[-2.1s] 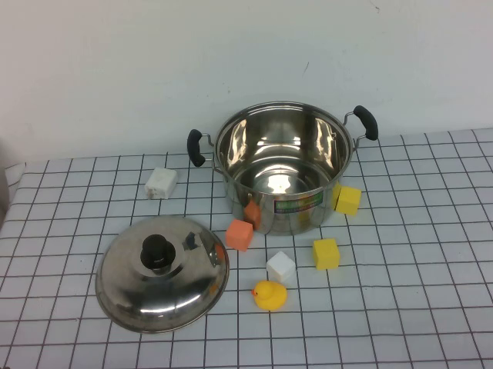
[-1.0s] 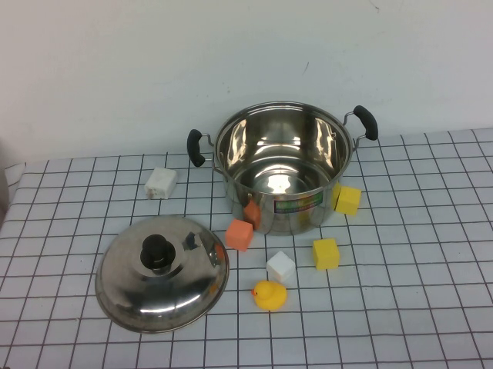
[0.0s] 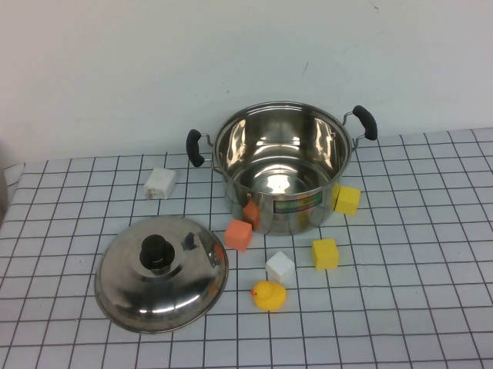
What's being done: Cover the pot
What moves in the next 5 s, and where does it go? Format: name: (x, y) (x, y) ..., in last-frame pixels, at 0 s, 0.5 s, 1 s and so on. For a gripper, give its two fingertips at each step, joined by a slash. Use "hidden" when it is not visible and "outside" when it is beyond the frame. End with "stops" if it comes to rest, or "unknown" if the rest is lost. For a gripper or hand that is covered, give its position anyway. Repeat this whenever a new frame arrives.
steel lid with black knob: (163, 274) (163, 274) (163, 274) (163, 274) (163, 274) (159, 271) (141, 255) (100, 200) (169, 161) (266, 127) (286, 130)
robot's left gripper: outside outside (35, 135)/(35, 135) (115, 182)/(127, 182) (129, 216)/(163, 220) (141, 232)/(172, 236) (134, 220)/(155, 221) (69, 160)/(95, 160) (193, 69)/(214, 73) (291, 73)/(311, 80) (294, 97)/(313, 104)

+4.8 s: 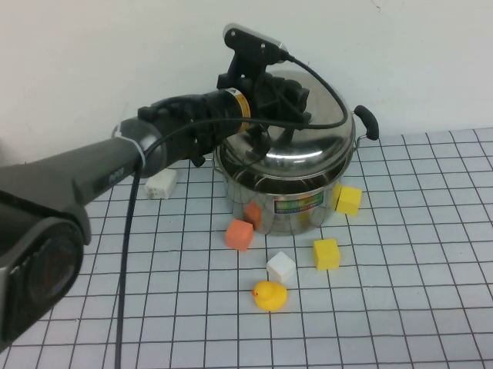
steel lid with black knob: (286, 125) (285, 136) (286, 144) (289, 147) (292, 150) stops
steel pot with black handles: (283, 167) (283, 167) (284, 167) (288, 170) (292, 173) stops
yellow cube: (348, 200) (348, 200) (349, 200) (353, 202) (358, 205) stops
robot's left gripper: (295, 81)/(315, 88) (295, 98)/(313, 105) (295, 100)/(313, 106) (298, 108)/(316, 114) (304, 112)/(322, 118) (268, 43)/(299, 50) outside (91, 73)/(91, 73) (4, 193)/(4, 193) outside outside

